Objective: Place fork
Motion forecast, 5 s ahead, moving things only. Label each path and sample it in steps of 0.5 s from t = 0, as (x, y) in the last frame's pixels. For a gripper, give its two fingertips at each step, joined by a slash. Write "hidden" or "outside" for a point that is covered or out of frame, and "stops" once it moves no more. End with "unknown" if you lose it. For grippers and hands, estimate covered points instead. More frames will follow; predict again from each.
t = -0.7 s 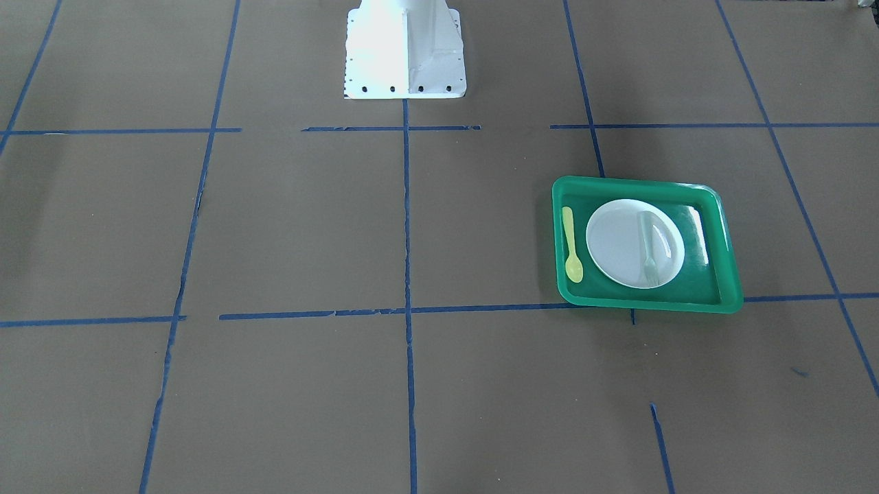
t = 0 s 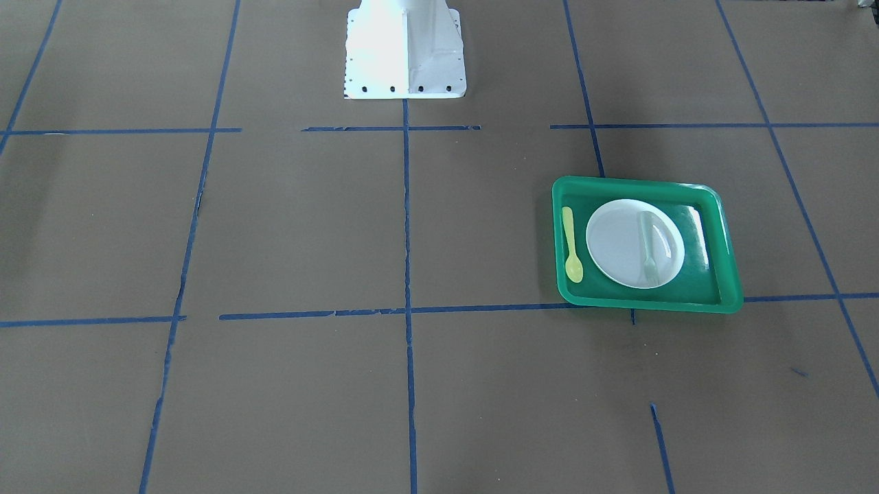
robot's left gripper: outside outside outside/(836, 182) (810, 216)/(759, 210) (718, 227)/(671, 222) (675, 236)/(632, 230) (663, 240)/(634, 236) (663, 241)/(636, 237) (656, 240)/(641, 238) stops

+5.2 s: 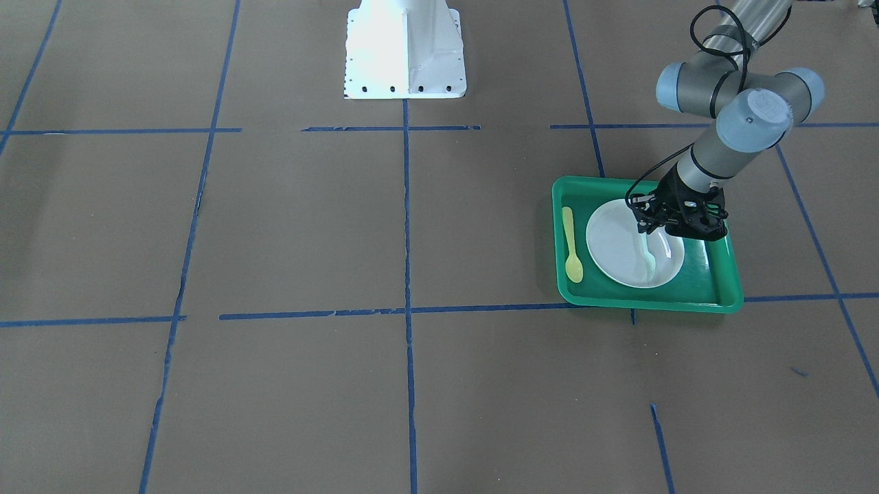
pale green plastic fork: (646, 244) (652, 243) (672, 247) (694, 251) (703, 254) (697, 255) (690, 255) stops
robot's left gripper: (644, 233)/(639, 232) (651, 231)/(647, 230) (687, 234)/(683, 234) (700, 235)/(696, 235) (699, 239)/(694, 239) (720, 238)/(683, 234) (792, 233)/(746, 230) outside/(878, 189) outside stops

